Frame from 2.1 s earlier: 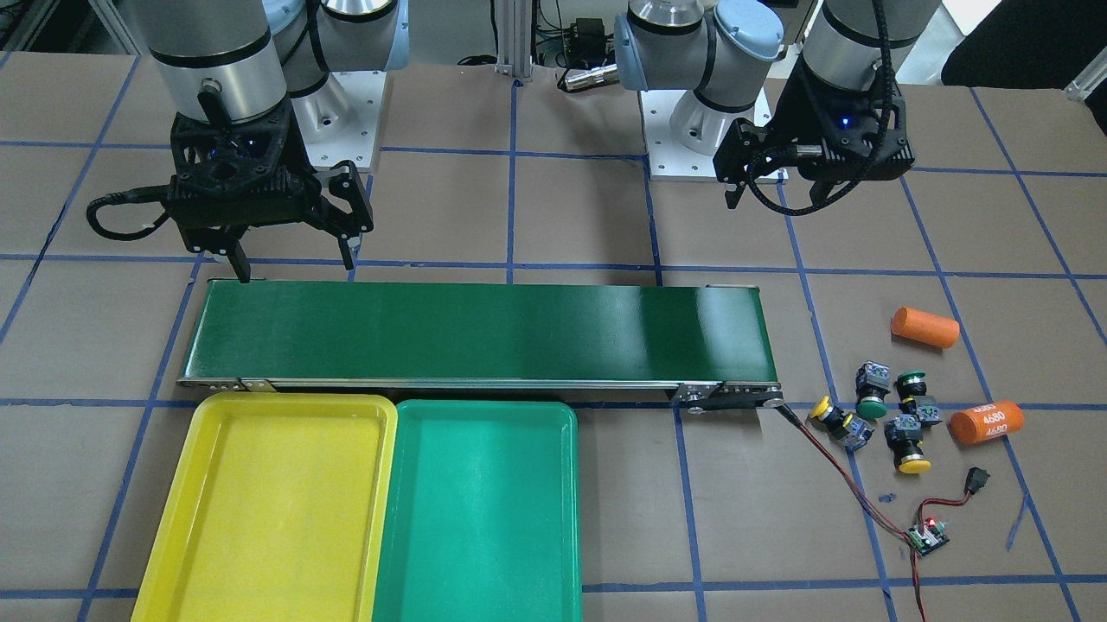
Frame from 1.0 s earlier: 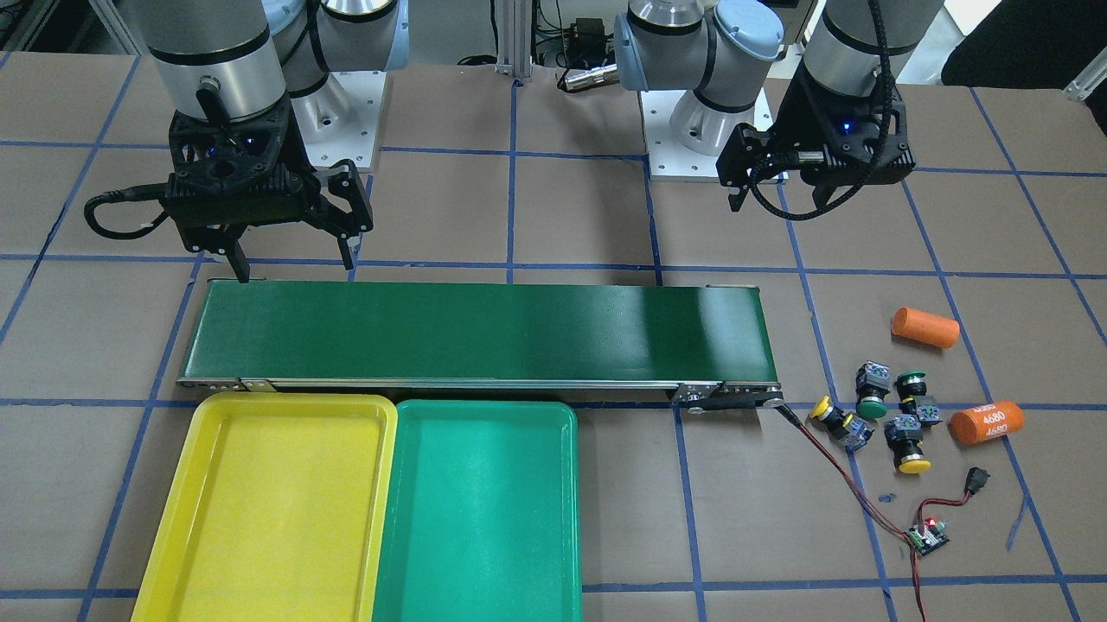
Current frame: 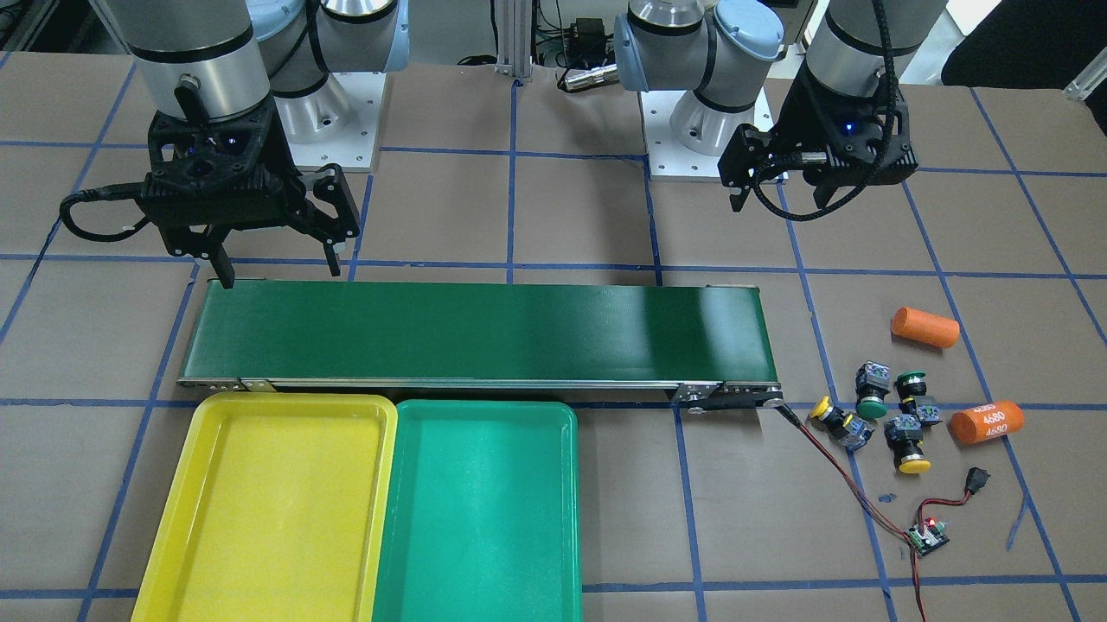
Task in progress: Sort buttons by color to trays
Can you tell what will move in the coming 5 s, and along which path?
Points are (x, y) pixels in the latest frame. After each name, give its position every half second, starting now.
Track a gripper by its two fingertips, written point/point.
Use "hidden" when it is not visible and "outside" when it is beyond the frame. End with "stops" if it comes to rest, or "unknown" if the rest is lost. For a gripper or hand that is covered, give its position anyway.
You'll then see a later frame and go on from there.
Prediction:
orange cylinder marked 4680: (986, 422) (986, 422) (986, 422) (986, 422) (986, 422) (986, 422) (986, 422) (986, 422) (986, 422) (974, 418) (899, 393)
robot's left gripper: (813, 205)/(737, 208) (847, 219)/(774, 227) (970, 265)/(910, 287) (1061, 342)/(1002, 360) (1051, 402)/(999, 421) (1039, 417)/(989, 436) (1027, 418)/(978, 436) (1026, 414)/(975, 432) (1020, 416)/(970, 434) (1016, 419)/(970, 434) (1020, 404)/(963, 414)

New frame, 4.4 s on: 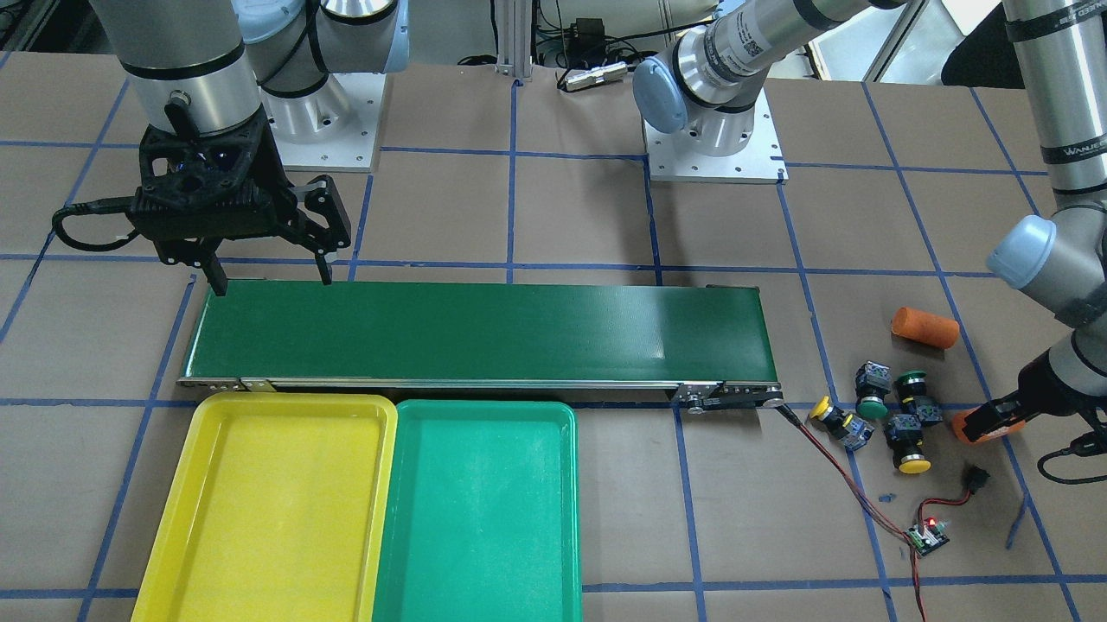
orange cylinder marked 4680: (986, 422) (911, 397) (836, 373) (779, 353) (744, 338) (737, 337) (728, 338) (717, 340) (705, 339) (693, 339) (681, 339)
robot's left gripper: (1016, 419)/(969, 435) (1029, 405)/(975, 417) (903, 386)/(838, 381) (793, 354)/(734, 342) (776, 344)/(718, 333) (773, 341)/(714, 329) (803, 325)/(738, 313) (971, 301)/(903, 293) (1016, 318)/(951, 305) (980, 339)/(920, 324) (968, 344)/(910, 328)
robot's right gripper: (325, 281)/(228, 291) (327, 277)/(229, 287) (330, 279)/(234, 289) (331, 281)/(235, 291) (330, 282)/(234, 293) (329, 283)/(232, 294) (328, 283)/(231, 294) (331, 283)/(234, 294) (357, 303)/(265, 311) stops

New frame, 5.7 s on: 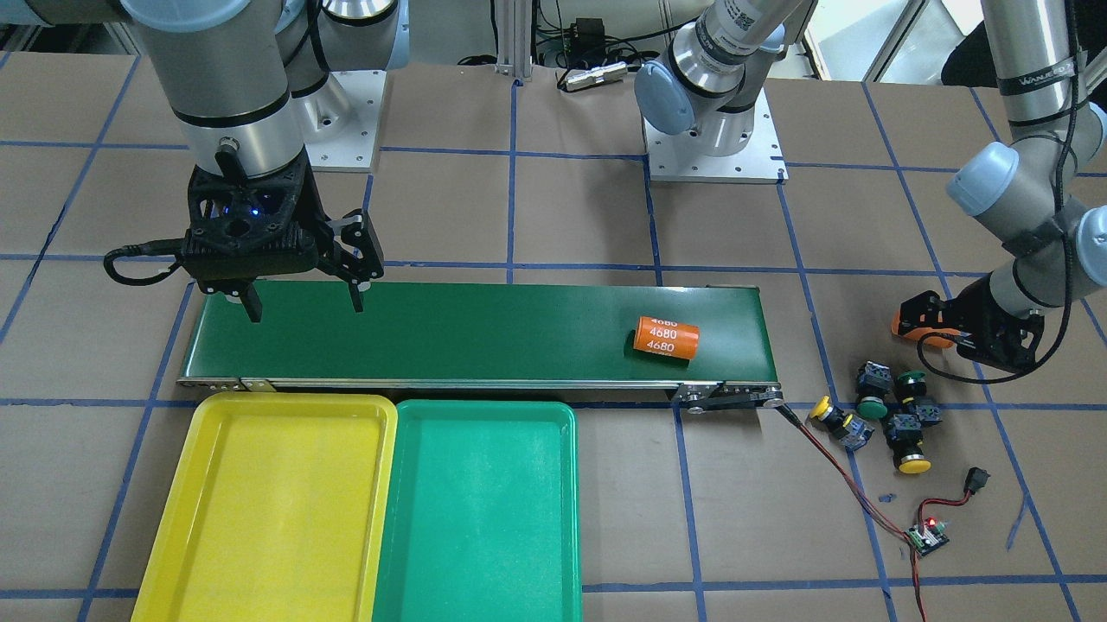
orange cylinder marked 4680: (666, 339) (655, 339) (643, 339) (632, 339) (619, 339) (607, 338) (597, 338) (586, 337) (575, 335) (565, 330) (556, 324)
plain orange cylinder: (925, 327) (925, 327) (925, 327) (928, 327) (938, 328) (925, 330) (861, 335) (796, 340) (746, 343) (734, 341) (722, 339)
robot's left gripper: (955, 348)/(900, 331) (955, 346)/(902, 329) (952, 346)/(899, 328) (948, 343)/(896, 326) (950, 341)/(901, 325) (974, 343)/(921, 328) (931, 370)/(872, 359) (803, 369)/(744, 358) (771, 346)/(716, 335) (769, 340)/(710, 328) (791, 307)/(727, 295)

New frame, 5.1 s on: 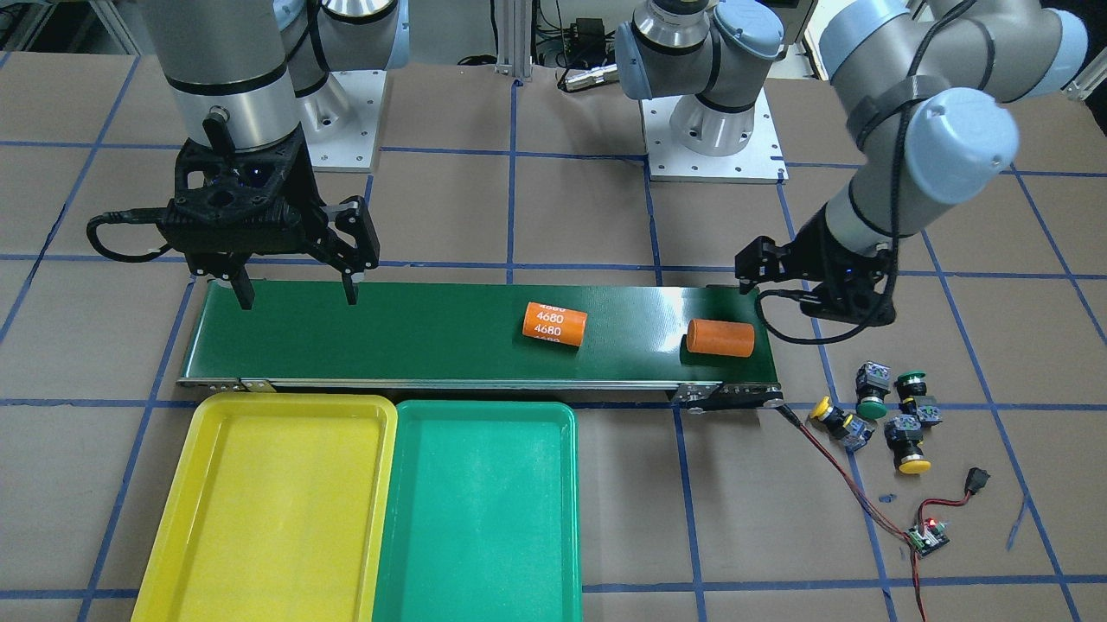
orange cylinder marked 4680: (553, 323) (542, 324) (531, 326) (520, 327) (509, 327) (498, 327) (488, 327) (478, 327) (467, 326) (457, 326) (447, 325)
plain orange cylinder: (720, 339) (709, 338) (699, 337) (688, 337) (677, 336) (666, 335) (656, 335) (647, 335) (636, 335) (625, 335) (615, 335)
green push button: (918, 399) (918, 399) (918, 399) (918, 399) (918, 399) (918, 399) (918, 399) (936, 396) (885, 377) (819, 354) (753, 332)
robot's left gripper: (807, 300)/(742, 290) (942, 297)/(877, 294) (1020, 358)/(951, 351) (1008, 390)/(948, 384) (969, 399)/(925, 394) (959, 401)/(913, 396) (945, 404)/(903, 398) (942, 403)/(918, 400) (926, 376)/(899, 371) (830, 342)/(802, 337) (756, 331)/(730, 327)

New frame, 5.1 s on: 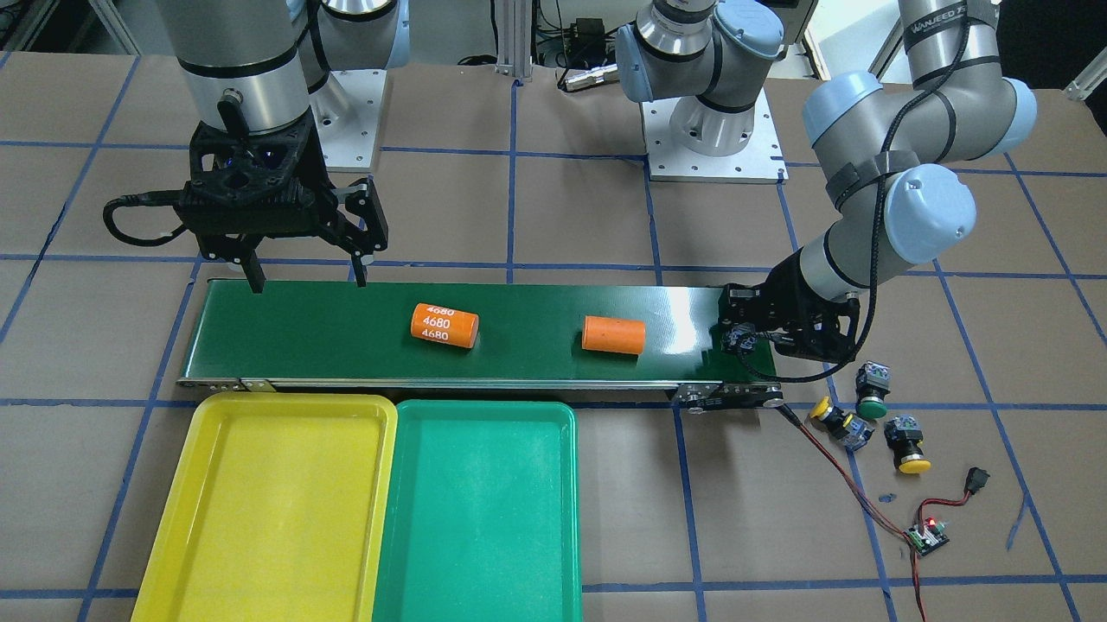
orange cylinder marked 4680: (445, 325) (433, 325) (421, 325) (411, 325) (400, 325) (390, 325) (378, 325) (367, 325) (356, 324) (345, 323) (334, 323)
plain orange cylinder: (612, 335) (602, 333) (591, 332) (580, 329) (570, 327) (560, 327) (549, 327) (539, 327) (527, 327) (516, 327) (505, 326)
green push button: (739, 327) (724, 328) (710, 330) (701, 330) (691, 330) (680, 330) (669, 330) (658, 330) (648, 330) (638, 330) (628, 330)
yellow push button: (906, 444) (906, 444) (906, 444) (906, 444) (906, 444) (906, 444) (906, 444) (901, 440) (848, 391) (795, 343) (754, 313)
robot's left gripper: (747, 331)/(722, 327) (754, 331)/(708, 324) (867, 348)/(802, 345) (972, 410)/(901, 406) (969, 443)/(918, 438) (946, 451)/(896, 444) (928, 457)/(882, 450) (912, 452)/(892, 448) (902, 404)/(881, 401) (809, 346)/(789, 344) (753, 322)/(734, 319)

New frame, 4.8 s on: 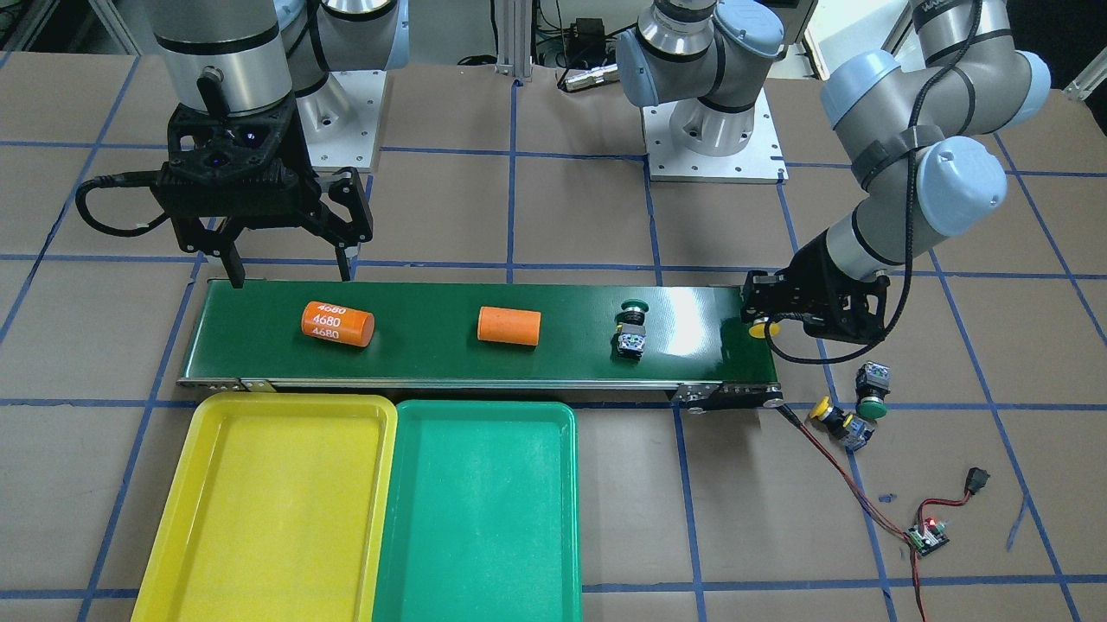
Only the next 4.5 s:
orange cylinder marked 4680: (337, 323) (326, 323) (315, 323) (303, 323) (292, 322) (281, 321) (269, 321) (257, 321) (245, 321) (235, 321)
plain orange cylinder: (509, 327) (498, 325) (487, 325) (476, 325) (465, 325) (454, 325) (442, 325) (431, 324) (419, 324) (410, 323)
green push button: (631, 330) (620, 330) (610, 330) (599, 330) (588, 330) (577, 330) (565, 330) (554, 330) (544, 330) (534, 330)
yellow push button: (759, 311) (742, 317) (731, 319) (720, 320) (709, 320) (698, 320) (688, 320) (677, 320) (666, 320) (657, 320)
robot's left gripper: (765, 322)/(746, 319) (746, 328)/(727, 325) (775, 325)/(723, 320) (895, 340)/(828, 339) (976, 366)/(909, 361) (969, 394)/(908, 381) (930, 401)/(882, 388) (917, 401)/(870, 388) (906, 402)/(861, 389) (890, 402)/(860, 393)
robot's right gripper: (344, 278)/(245, 284) (343, 276)/(246, 282) (350, 278)/(258, 282) (370, 289)/(284, 290) (444, 285)/(365, 283) (530, 305)/(455, 307) (602, 318)/(534, 322) (593, 342)/(531, 341) (563, 344)/(508, 339) (553, 338)/(505, 331)

